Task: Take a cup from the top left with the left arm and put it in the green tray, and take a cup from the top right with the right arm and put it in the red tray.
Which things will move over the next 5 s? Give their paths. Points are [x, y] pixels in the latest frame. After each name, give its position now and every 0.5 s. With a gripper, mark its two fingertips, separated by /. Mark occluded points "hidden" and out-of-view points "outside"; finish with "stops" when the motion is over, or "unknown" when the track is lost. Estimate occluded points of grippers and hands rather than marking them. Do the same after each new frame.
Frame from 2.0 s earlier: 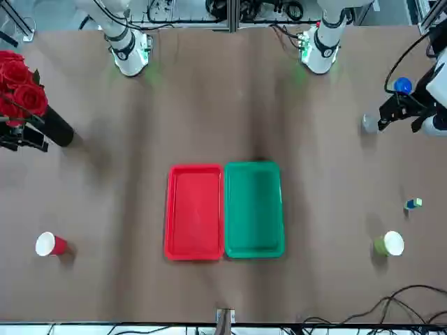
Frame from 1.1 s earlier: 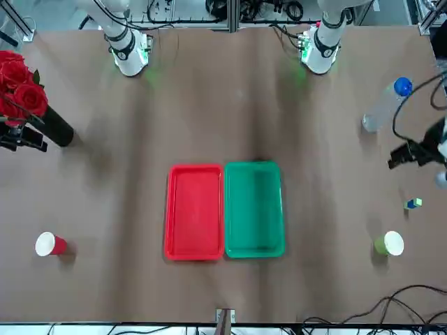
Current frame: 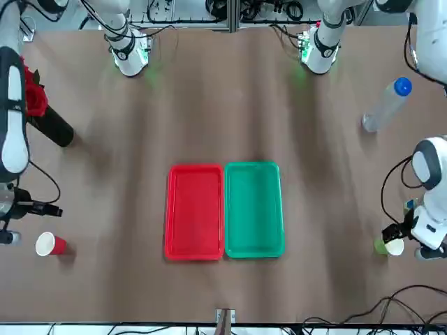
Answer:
red paper cup: [51, 244] [51, 244] [51, 244] [51, 244] [51, 244] [52, 243] [59, 235] [77, 216] [117, 203] [169, 195] [193, 198]
green paper cup: [389, 244] [389, 244] [389, 244] [384, 241] [379, 238] [357, 230] [323, 220] hidden hidden hidden hidden
left gripper: [62, 209]/[60, 217] [66, 220]/[65, 230] [67, 229]/[65, 243] [67, 232]/[64, 247] [67, 234]/[63, 249] [65, 233]/[62, 249] [69, 226]/[66, 241] [86, 210]/[83, 223] [126, 197]/[123, 210] [182, 187]/[178, 199] [205, 191]/[201, 203]
right gripper: [382, 232]/[385, 244] [376, 237]/[380, 249] [375, 236]/[379, 250] [370, 234]/[375, 247] [364, 231]/[370, 244] [342, 225]/[348, 236] [297, 210]/[302, 221] [254, 187]/[259, 198] [247, 193]/[253, 204] [241, 197]/[247, 207] [242, 201]/[248, 211]

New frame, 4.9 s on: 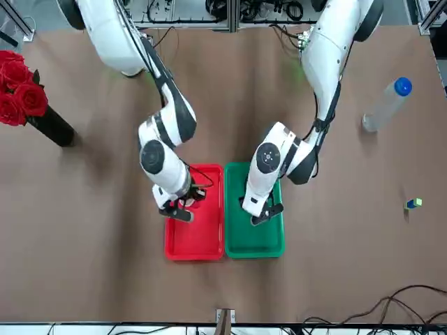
left gripper: [205, 191]/[201, 202] [206, 195]/[201, 206] [208, 195]/[203, 206] [209, 195]/[204, 207] [211, 192]/[209, 205] [212, 189]/[210, 199] [186, 188]/[183, 197] [129, 187]/[126, 196] [79, 183]/[76, 192] [48, 169]/[45, 177] [38, 160]/[35, 168]
right gripper: [240, 198]/[246, 209] [249, 211]/[254, 219] [294, 221]/[299, 229] [329, 214]/[334, 223] [338, 203]/[343, 212] [342, 194]/[346, 203] [346, 162]/[350, 175] [361, 137]/[365, 149] [365, 127]/[369, 138] stops

